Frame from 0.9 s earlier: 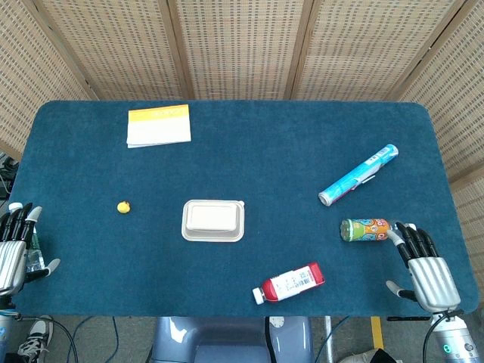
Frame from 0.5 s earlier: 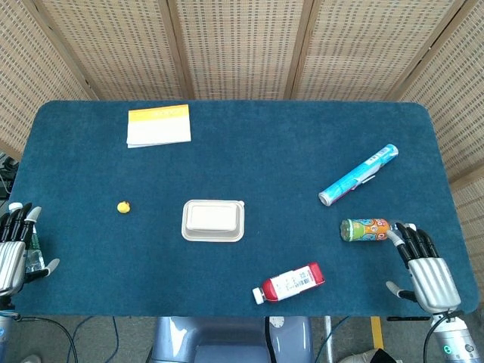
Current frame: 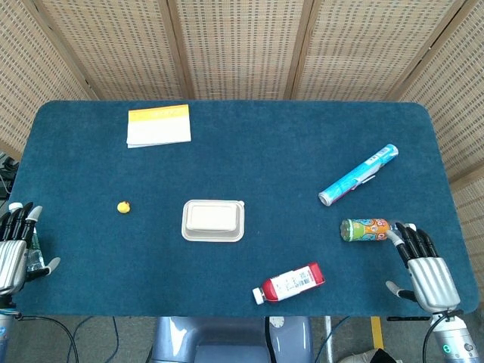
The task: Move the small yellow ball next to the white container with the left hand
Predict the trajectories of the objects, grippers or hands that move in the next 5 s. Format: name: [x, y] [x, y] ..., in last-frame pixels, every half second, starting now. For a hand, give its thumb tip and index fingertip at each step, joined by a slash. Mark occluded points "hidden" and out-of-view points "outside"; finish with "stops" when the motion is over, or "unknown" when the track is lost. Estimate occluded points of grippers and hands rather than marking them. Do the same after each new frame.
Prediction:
small yellow ball: [123, 207] [123, 207] [123, 207] [123, 207] [123, 207] [123, 207] [123, 207] [123, 207] [124, 209] [124, 207] [144, 209]
left robot hand: [59, 259]/[42, 206] [66, 249]/[53, 197] [77, 236]/[71, 191] [92, 223]/[96, 191] [104, 221]/[108, 192] [114, 219]/[118, 195] [120, 218]/[123, 199] [120, 217]/[123, 201] [121, 214]/[123, 203] [120, 211]/[122, 201] [139, 213]/[141, 203]

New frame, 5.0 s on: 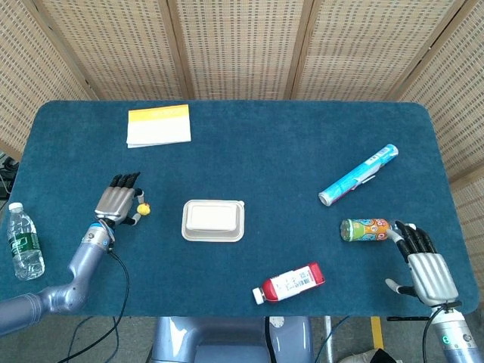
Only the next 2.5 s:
small yellow ball: [144, 209] [163, 213] [170, 217] [174, 218] stops
left robot hand: [139, 213]/[141, 203] [159, 218]/[161, 207] [166, 221]/[169, 211] [169, 223]/[174, 202] [165, 222]/[171, 186] [147, 217]/[145, 172]

